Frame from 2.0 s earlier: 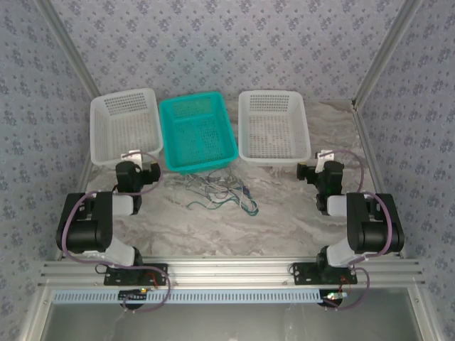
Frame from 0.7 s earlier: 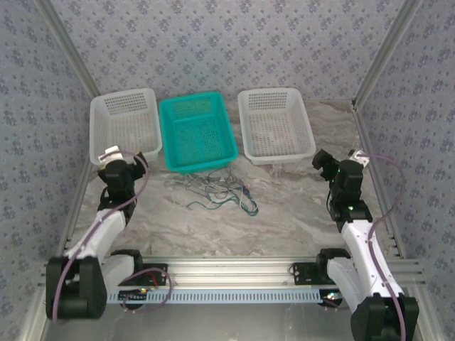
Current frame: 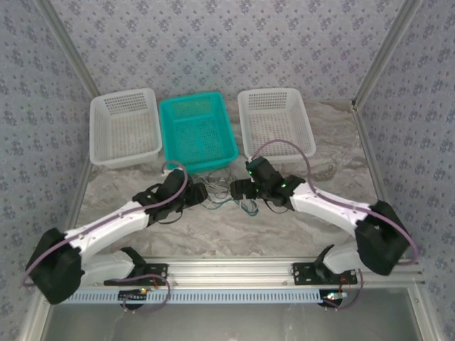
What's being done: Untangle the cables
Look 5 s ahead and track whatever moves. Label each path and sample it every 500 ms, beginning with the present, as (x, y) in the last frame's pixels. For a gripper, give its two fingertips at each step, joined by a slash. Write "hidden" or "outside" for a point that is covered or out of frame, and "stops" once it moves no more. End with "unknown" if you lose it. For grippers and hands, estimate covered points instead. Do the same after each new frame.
white cable: (212, 187) (212, 187) (213, 187) (215, 188) (214, 188) (213, 187) (208, 183) (208, 178) (212, 171) (192, 153) (171, 131)
white cable: (229, 195) (229, 195) (230, 196) (237, 200) (237, 200) (237, 200) (244, 204) (247, 206) (247, 206) (247, 207) (250, 211)
white cable: (208, 185) (208, 185) (210, 185) (210, 185) (210, 185) (210, 185) (214, 185) (216, 184) stops
green cable: (230, 202) (230, 202) (232, 202) (236, 208) (236, 208) (236, 208) (243, 211) (246, 212) (246, 212) (245, 214) (248, 217)
dark blue cable: (227, 183) (227, 183) (229, 184) (235, 187) (235, 187) (235, 187) (238, 187) (240, 187) (241, 187) (242, 187) (246, 191)
dark blue cable: (229, 192) (229, 192) (230, 193) (237, 195) (237, 195) (237, 195) (243, 199) (246, 200) (246, 200) (246, 200) (251, 203)
robot's left gripper: (187, 197)/(202, 191) (199, 198)/(209, 195) (199, 192)/(207, 189) (181, 191)/(193, 188) (169, 193)/(179, 190) (181, 189)/(181, 189) (167, 181)/(167, 181) (186, 165)/(186, 165) (192, 156)/(192, 156) (150, 114)/(150, 114) (102, 66)/(102, 66)
robot's right gripper: (236, 188)/(258, 185) (240, 198)/(249, 196) (243, 198)/(245, 197) (249, 204)/(251, 204) (249, 205)/(251, 204) (249, 205)/(251, 204) (264, 205)/(267, 205) (239, 197)/(259, 187) (217, 197)/(232, 183) (227, 194)/(236, 187) (232, 200)/(246, 192)

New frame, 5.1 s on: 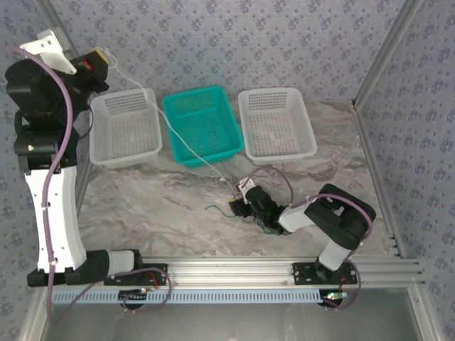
white cable: (167, 126) (141, 88) (118, 84) (116, 111) (124, 130) (126, 133) stops
white cable: (251, 212) (251, 212) (251, 212) (251, 212) (251, 212) (251, 212) (251, 212) (251, 212) (246, 208) (240, 202) (229, 190)
robot's left gripper: (98, 53)/(98, 53) (78, 11)/(78, 11) outside (67, 38)/(67, 38) (96, 96)/(112, 88) (155, 118)/(169, 115) (214, 193)/(224, 195) (225, 204)/(230, 205) (227, 198)/(227, 198) (226, 190)/(226, 190) (204, 166)/(204, 166)
robot's right gripper: (233, 200)/(247, 192) (233, 202)/(248, 194) (232, 205)/(248, 195) (233, 207)/(250, 197) (234, 206)/(251, 196) (237, 196)/(258, 186) (260, 186)/(281, 185) (259, 189)/(280, 188) (247, 197)/(269, 187) (234, 204)/(249, 188) (241, 194)/(249, 188)

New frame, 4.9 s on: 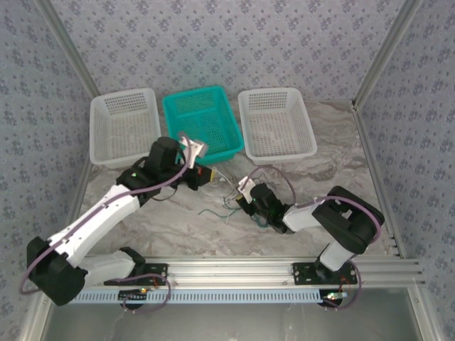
white cable: (234, 193) (210, 176) (197, 169) (192, 159) (193, 141) (172, 114) (125, 83) (122, 111) (124, 134) stops
green cable: (242, 215) (245, 208) (249, 208) (252, 209) stops
robot's left gripper: (213, 173)/(213, 173) (174, 155)/(174, 155) (139, 131)/(139, 131) (151, 120)/(151, 120) (162, 93)/(162, 93) (137, 57)/(137, 57) (97, 10)/(97, 10) (84, 38)/(84, 38) (106, 110)/(116, 103) (143, 120)/(154, 115) (194, 190)/(202, 184)
robot's right gripper: (240, 196)/(247, 189) (244, 194)/(254, 188) (253, 196)/(263, 191) (247, 197)/(266, 186) (220, 178)/(237, 158) (230, 172)/(234, 168) (231, 183)/(239, 174) (233, 183)/(245, 170) (237, 183)/(250, 170) (237, 183)/(251, 171) (235, 185)/(248, 174)

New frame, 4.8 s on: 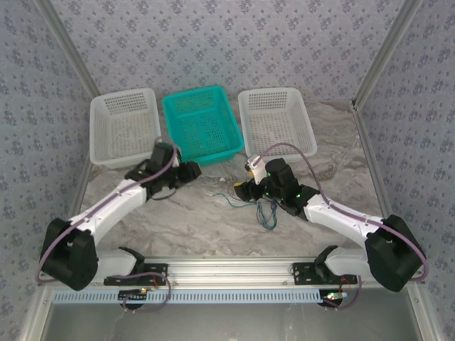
white cable: (219, 184) (219, 184) (224, 176) (228, 169) (228, 161) (215, 153) (208, 148) (211, 147) (206, 141) (186, 130) (168, 125)
green cable: (253, 209) (253, 209) (252, 209) (251, 209) (250, 210) (250, 214) (236, 210) (230, 206) (229, 205) (237, 211) (242, 214)
dark blue cable: (254, 192) (254, 192) (254, 192) (254, 192) (254, 192) (254, 193) (243, 193) (237, 189) (234, 187) (239, 190) (242, 192)
dark blue cable: (255, 200) (255, 200) (255, 200) (255, 200) (254, 200) (255, 202) (242, 201) (235, 198) (233, 197) (241, 201) (245, 203)
robot's left gripper: (189, 176)/(198, 171) (204, 191)/(211, 184) (209, 185)/(209, 185) (219, 164)/(219, 164) (220, 144)/(220, 144) (196, 132)/(196, 132) (194, 125)/(194, 125) (202, 125)/(202, 125) (194, 110)/(194, 110) (144, 88)/(144, 88) (128, 84)/(128, 84)
robot's right gripper: (236, 185)/(249, 174) (235, 184)/(249, 174) (236, 186)/(251, 175) (226, 198)/(240, 182) (233, 193)/(239, 188) (237, 199)/(242, 194) (234, 200)/(248, 185) (222, 192)/(231, 183) (221, 194)/(226, 189) (232, 205)/(239, 199) (237, 208)/(245, 200)

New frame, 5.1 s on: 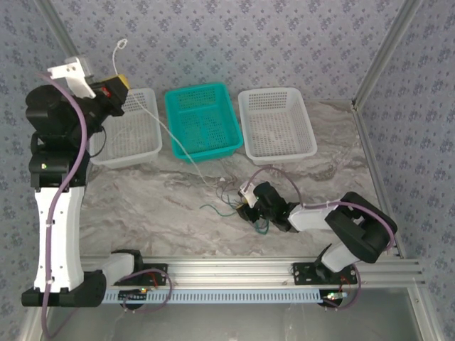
white cable: (164, 124) (120, 70) (110, 74) (123, 111) (127, 127) (127, 133) stops
dark blue cable: (242, 192) (243, 192) (243, 192) (243, 192) (243, 192) (243, 192) (243, 192) (243, 191) (245, 187) (243, 183) (233, 174)
robot's left gripper: (122, 77)/(122, 77) (99, 43)/(99, 43) (71, 32)/(71, 32) (104, 81)/(105, 81) (107, 106)/(117, 99) (143, 109)/(155, 104) (189, 160)/(200, 156) (216, 190)/(224, 187) (227, 181)/(227, 181) (232, 167)/(232, 167) (215, 140)/(215, 140)
robot's right gripper: (239, 207)/(245, 202) (243, 206)/(246, 203) (243, 206)/(246, 203) (243, 206)/(246, 203) (243, 206)/(246, 203) (241, 203)/(247, 199) (243, 182)/(256, 176) (257, 181)/(271, 178) (249, 191)/(264, 184) (230, 202)/(241, 191) (231, 199)/(236, 194)

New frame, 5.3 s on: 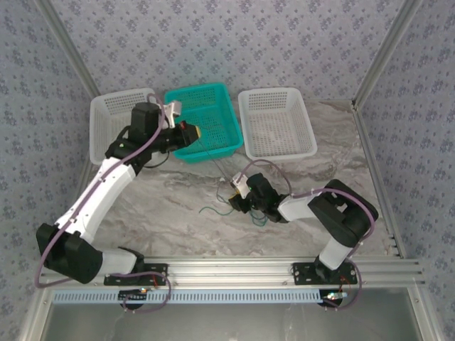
green cable: (241, 212) (233, 204) (226, 196) (220, 189) (225, 188) (229, 187) (229, 184) (225, 179) (218, 171) (199, 190) (186, 206)
dark blue cable: (225, 167) (225, 164) (226, 162) (228, 159) (233, 157) (238, 154) (250, 152) (271, 150) (303, 155) (346, 164) (373, 169)
dark blue cable: (241, 198) (238, 194) (236, 191) (235, 187) (238, 185) (242, 184) (240, 180) (232, 173) (238, 171) (224, 190) (213, 205)
robot's left gripper: (199, 132)/(199, 132) (192, 123)/(192, 123) (206, 129)/(206, 129) (207, 129)/(208, 129) (190, 158)/(199, 155) (209, 177)/(221, 164) (217, 166)/(217, 166) (200, 166)/(200, 165) (194, 168)/(194, 168) (174, 182)/(174, 182) (157, 191)/(157, 191)
robot's right gripper: (231, 198)/(237, 193) (224, 190)/(241, 176) (214, 164)/(224, 154) (214, 151)/(214, 151) (222, 142)/(222, 141) (223, 143)/(224, 143) (236, 137)/(236, 136) (288, 132)/(289, 132) (334, 144)/(334, 145) (363, 159)/(364, 159) (376, 163)/(377, 163)

